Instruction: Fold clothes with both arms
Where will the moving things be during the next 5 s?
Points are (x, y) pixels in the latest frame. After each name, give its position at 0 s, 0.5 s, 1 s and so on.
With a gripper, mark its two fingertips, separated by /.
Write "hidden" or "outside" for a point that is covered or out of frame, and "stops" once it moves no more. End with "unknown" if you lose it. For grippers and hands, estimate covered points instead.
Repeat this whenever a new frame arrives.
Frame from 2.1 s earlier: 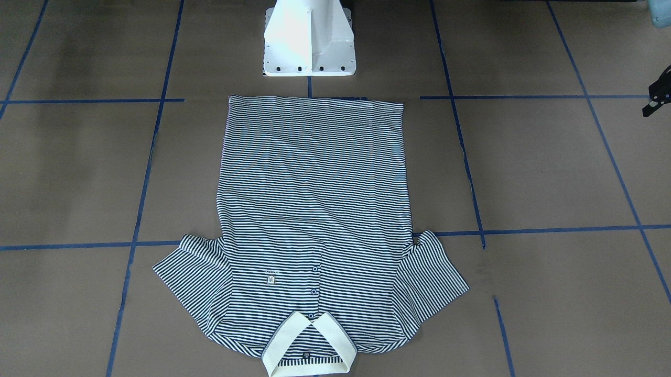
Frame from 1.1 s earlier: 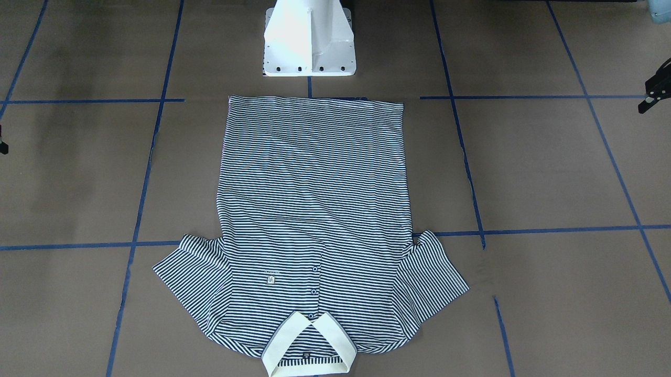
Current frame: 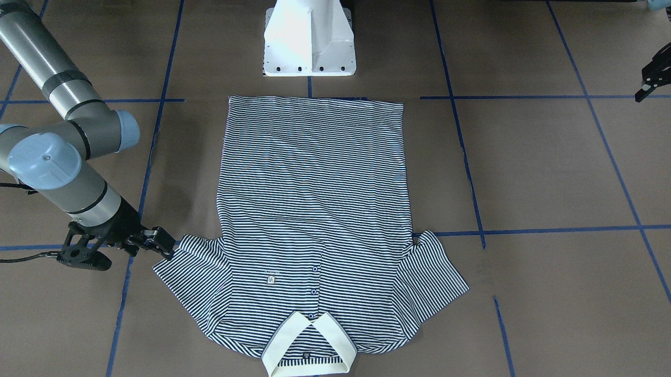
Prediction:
robot's left gripper: outside/(639, 100) outside/(638, 100) outside/(638, 99) outside/(636, 98) outside/(636, 98) outside/(635, 98) (663, 148)/(619, 132) (566, 211)/(525, 204) (516, 270)/(484, 272) (485, 290)/(460, 292) (477, 291)/(457, 292)
robot's right gripper: (171, 257)/(139, 254) (177, 272)/(149, 266) (169, 275)/(158, 272) (181, 274)/(181, 273) (252, 274)/(252, 274) (285, 295)/(280, 294) (276, 313)/(251, 306) (236, 300)/(195, 292) (210, 261)/(170, 257) (200, 235)/(161, 233) (203, 232)/(164, 230)

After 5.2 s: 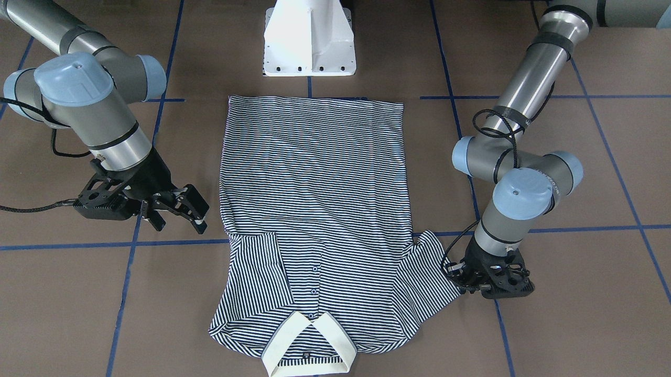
robot's left gripper: (473, 291)/(458, 292) (443, 293)/(443, 293) (374, 270)/(374, 270) (354, 274)/(352, 274) (359, 249)/(331, 252) (378, 194)/(347, 191) (385, 187)/(353, 185) (386, 188)/(354, 186) (386, 189)/(354, 187) (385, 188)/(353, 186) (388, 159)/(358, 158)
robot's right gripper: (203, 232)/(165, 230) (205, 232)/(167, 229) (208, 231)/(170, 229) (208, 232)/(170, 230) (218, 226)/(181, 223) (272, 153)/(242, 147) (265, 105)/(239, 95) (248, 98)/(227, 88) (243, 100)/(231, 94) (232, 101)/(231, 101) (232, 97)/(232, 97)

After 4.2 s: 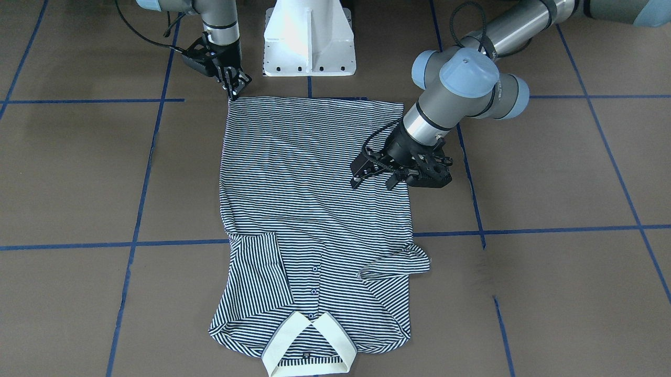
striped polo shirt with white collar: (316, 228) (316, 228) (316, 228) (316, 228) (316, 228) (316, 228) (316, 222) (316, 203) (317, 211) (319, 219) (320, 226)
robot's left gripper: (386, 189)/(353, 187) (386, 183)/(354, 181) (393, 126)/(366, 128) (405, 105)/(384, 110) (405, 103)/(388, 107) (396, 103)/(391, 104) (391, 96)/(390, 96) (381, 63)/(381, 63) (379, 64)/(378, 65) (386, 130)/(386, 130) (411, 197)/(410, 197)
robot's right gripper: (236, 100)/(232, 98) (231, 101)/(231, 101) (233, 95)/(233, 95) (234, 92)/(234, 92) (235, 91)/(235, 91) (236, 90)/(236, 90) (236, 89)/(236, 89) (227, 73)/(227, 73) (222, 69)/(222, 69) (229, 120)/(228, 120) (220, 208)/(219, 208)

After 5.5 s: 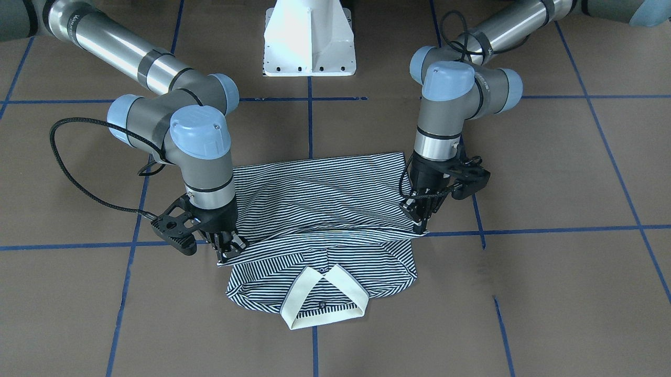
striped polo shirt with white collar: (321, 234) (320, 234) (319, 234) (319, 235) (319, 235) (319, 235) (319, 235) (319, 235) (318, 234) (318, 234) (291, 182)
robot's left gripper: (419, 232)/(418, 232) (426, 248)/(424, 249) (422, 246)/(417, 248) (414, 243)/(409, 246) (412, 243)/(406, 245) (416, 244)/(410, 246) (417, 245)/(412, 247) (419, 245)/(413, 247) (419, 245)/(413, 247) (419, 245)/(413, 247) (406, 236)/(400, 237)
robot's right gripper: (225, 259)/(225, 259) (228, 277)/(227, 277) (231, 272)/(217, 263) (218, 230)/(199, 220) (226, 211)/(204, 200) (233, 189)/(211, 179) (232, 182)/(213, 173) (232, 180)/(219, 173) (228, 176)/(225, 174) (218, 146)/(218, 146) (221, 62)/(220, 62)

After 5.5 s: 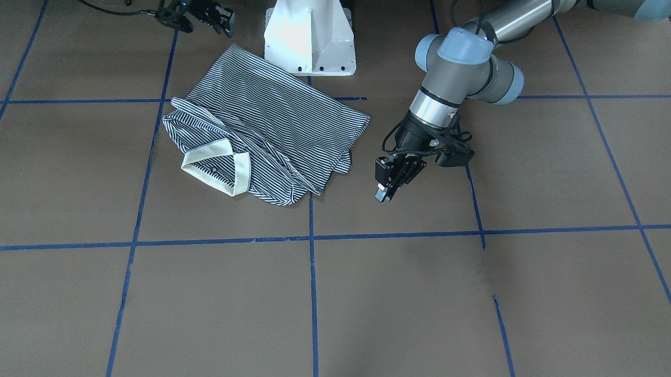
striped polo shirt with white collar: (263, 130) (263, 130) (263, 130) (263, 130) (264, 131) (286, 159) (307, 187) (311, 193) stops
robot's left gripper: (385, 198)/(378, 199) (380, 140)/(371, 142) (376, 114)/(366, 118) (369, 115)/(359, 120) (369, 125)/(368, 125) (385, 168)/(385, 168) (382, 260)/(381, 260) (388, 255)/(379, 259) (410, 204)/(400, 207) stops
robot's right gripper: (232, 36)/(222, 33) (221, 67)/(197, 56) (214, 79)/(191, 67) (217, 81)/(194, 70) (220, 81)/(196, 69) (221, 80)/(197, 70) (225, 83)/(201, 73) (246, 109)/(222, 98) (299, 134)/(268, 124) (316, 147)/(283, 140) (301, 149)/(268, 142)

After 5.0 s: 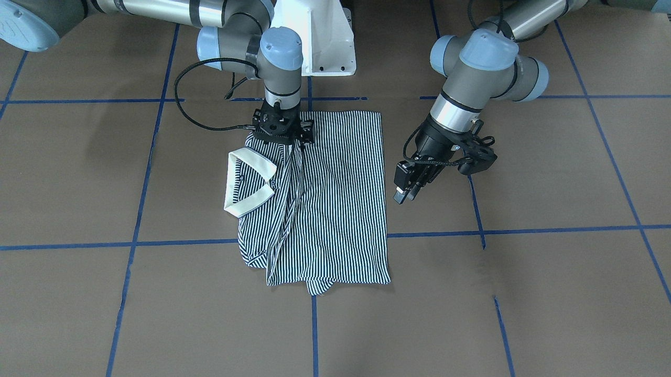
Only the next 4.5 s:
striped polo shirt with white collar: (313, 198) (305, 195) stops
robot's right gripper: (301, 149)/(268, 142) (253, 141)/(219, 136) (228, 136)/(193, 131) (256, 123)/(225, 115) (268, 116)/(241, 104) (264, 126)/(241, 115) (260, 131)/(240, 120) (255, 132)/(243, 125) (254, 130)/(249, 127) (258, 122)/(257, 121)

